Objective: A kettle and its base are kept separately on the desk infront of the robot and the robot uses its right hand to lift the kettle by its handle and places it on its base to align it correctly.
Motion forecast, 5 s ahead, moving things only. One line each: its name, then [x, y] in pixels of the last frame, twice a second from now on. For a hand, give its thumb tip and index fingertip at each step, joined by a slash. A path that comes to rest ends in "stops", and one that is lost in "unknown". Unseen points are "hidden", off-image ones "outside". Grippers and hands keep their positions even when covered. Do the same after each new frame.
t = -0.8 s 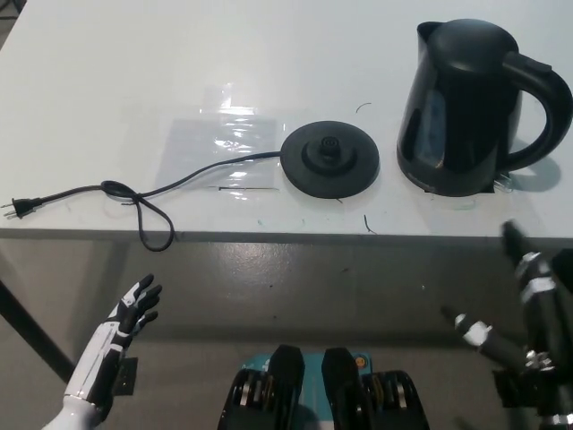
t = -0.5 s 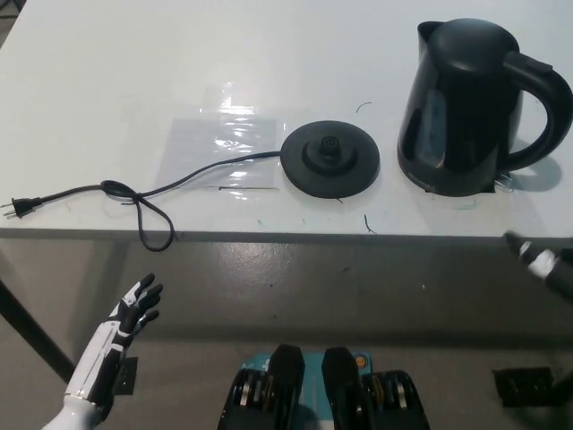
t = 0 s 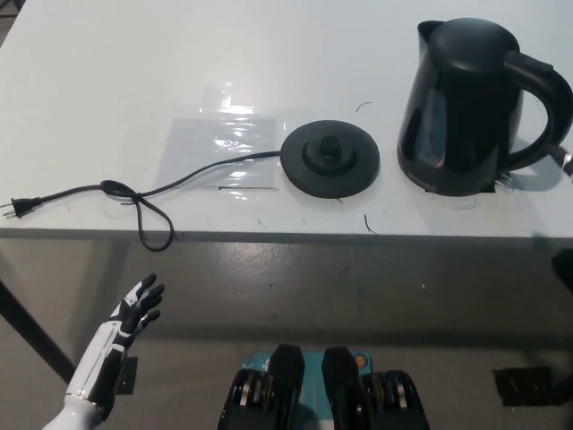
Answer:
black electric kettle: [473, 109] [473, 109] [473, 109] [473, 109] [473, 109] [483, 104] [483, 103] [476, 65] [439, 37] [385, 48] [339, 70]
left robot hand: [158, 314]/[153, 276] [164, 315]/[159, 278] [164, 314]/[160, 276] [165, 311]/[161, 273] [166, 301]/[163, 264] [166, 295]/[163, 258] stops
right robot hand: [548, 148]/[571, 90] [532, 113]/[571, 65] [524, 111]/[571, 61] [517, 110]/[570, 59] [516, 107]/[563, 61] [552, 86]/[552, 61] [552, 84]/[549, 59] [552, 43]/[550, 14] [519, 6]/[519, 1] [452, 13]/[455, 0] [392, 29]/[398, 0]

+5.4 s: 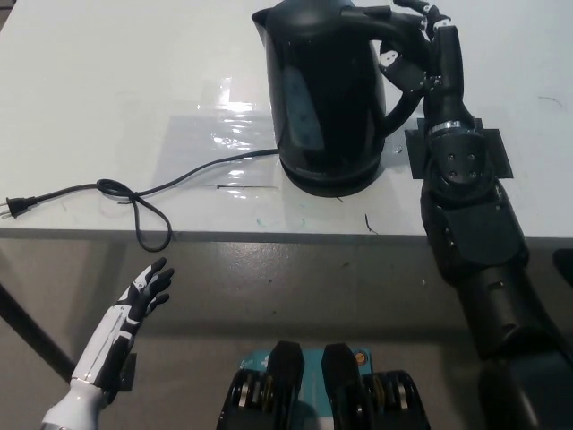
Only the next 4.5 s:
black electric kettle: [337, 90] [342, 90] [345, 95] [346, 99] stops
right robot hand: [388, 44]/[395, 2] [394, 48]/[397, 13] [399, 61]/[410, 19] [400, 70]/[426, 19] [395, 78]/[437, 17] [380, 81]/[427, 15] [408, 35]/[463, 0] [473, 8]/[539, 0] [530, 165]/[571, 116] [506, 312]/[553, 228]

